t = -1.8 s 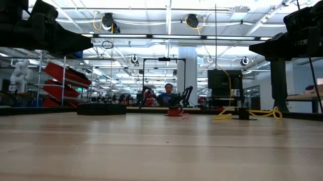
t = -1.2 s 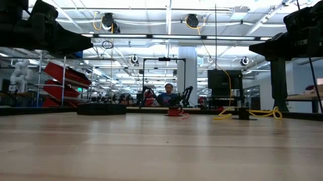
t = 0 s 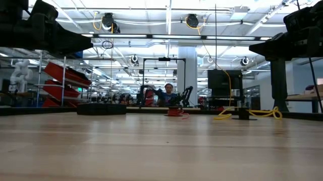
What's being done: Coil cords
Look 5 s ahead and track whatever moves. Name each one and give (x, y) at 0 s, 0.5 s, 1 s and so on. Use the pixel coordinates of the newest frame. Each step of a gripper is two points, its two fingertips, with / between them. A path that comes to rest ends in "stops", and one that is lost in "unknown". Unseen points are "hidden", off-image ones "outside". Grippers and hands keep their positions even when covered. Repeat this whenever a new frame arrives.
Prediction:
robot's left gripper: (94, 46)/(91, 41) (94, 46)/(91, 41) (94, 45)/(91, 40) (94, 42)/(91, 39) (94, 42)/(91, 39) (94, 42)/(91, 39) (93, 28)/(90, 22) outside outside (103, 63)/(99, 62) (122, 13)/(121, 3)

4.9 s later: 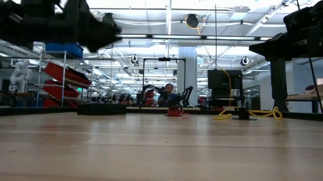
robot's left gripper: (123, 33)/(121, 25) outside outside (109, 20)/(109, 18) (106, 66)/(106, 66) (116, 45)/(117, 37) (118, 8)/outside outside (124, 0)/outside (125, 10)/outside (124, 31)/(124, 24)
robot's right gripper: (250, 48)/(250, 48) (250, 48)/(250, 48) (250, 48)/(250, 48) (250, 48)/(250, 48) (250, 48)/(250, 48) (250, 48)/(250, 48) (251, 28)/(251, 28) outside outside outside (216, 46)/(214, 48)

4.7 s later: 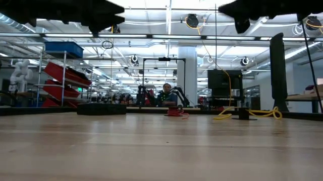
black plastic case: (101, 109) (101, 109) (101, 109) (101, 109) (101, 109) (117, 110) (132, 110) (162, 112) (196, 113) (214, 115) (240, 116)
spool of red cord: (175, 112) (175, 112) (175, 112) (175, 112) (175, 112) (175, 112) (175, 112) hidden hidden hidden (184, 112)
robot's left gripper: (125, 20)/(124, 11) (123, 34)/(123, 28) (128, 58)/(129, 56) (111, 68)/(117, 73) (98, 89)/(106, 90) (94, 104)/(103, 104) (121, 111)/(128, 105) (159, 111)/(165, 104) (191, 105)/(198, 97) (167, 99)/(171, 95) (106, 68)/(100, 59)
robot's right gripper: (218, 11)/(217, 12) (225, 74)/(223, 73) (238, 102)/(236, 98) (224, 99)/(223, 96) (218, 93)/(217, 91) (219, 90)/(217, 89) (213, 83)/(212, 82) (197, 59)/(195, 61) (202, 97)/(200, 96) (227, 111)/(222, 111) (254, 82)/(246, 86)

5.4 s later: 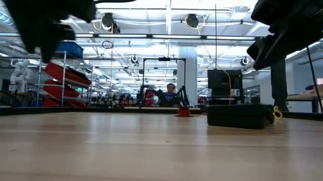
red sanding block: hidden hidden hidden hidden (24, 112) (24, 112) (24, 112) (63, 110) (102, 109) (118, 108) (118, 108)
robot's left gripper: (43, 62)/(25, 52) outside outside (37, 104)/(13, 114) (90, 80)/(86, 90) (56, 63)/(36, 56) (13, 69)/outside (63, 91)/(42, 107) (104, 92)/(97, 104) (121, 94)/(120, 104) (139, 71)/(140, 80)
robot's right gripper: (267, 60)/(257, 67) (268, 58)/(257, 65) (267, 57)/(256, 65) (266, 56)/(255, 63) (266, 56)/(255, 63) (266, 55)/(255, 63) (265, 54)/(254, 62) (265, 54)/(254, 62) (268, 60)/(258, 67) (310, 90)/(298, 95) outside

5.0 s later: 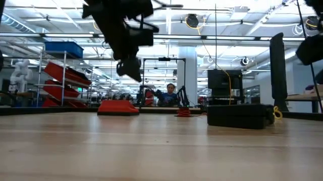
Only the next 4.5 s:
grey and black work glove: hidden hidden hidden (285, 80) (247, 66) (213, 70) (203, 90) (207, 98) (217, 103) (216, 104)
robot's left gripper: (139, 71)/(140, 80) (146, 63)/(149, 70) (147, 64)/(149, 71) (148, 64)/(151, 71) (148, 64)/(151, 71) (149, 63)/(151, 70) (147, 68)/(148, 75) (143, 73)/(144, 81) (144, 73)/(145, 80) (145, 72)/(147, 79)
robot's right gripper: outside outside outside (310, 65)/(309, 65) (240, 16)/(240, 16) (214, 47)/(214, 47) (204, 75)/(204, 75) (205, 88)/(205, 88) (226, 97)/(226, 97) (209, 93)/(209, 93)

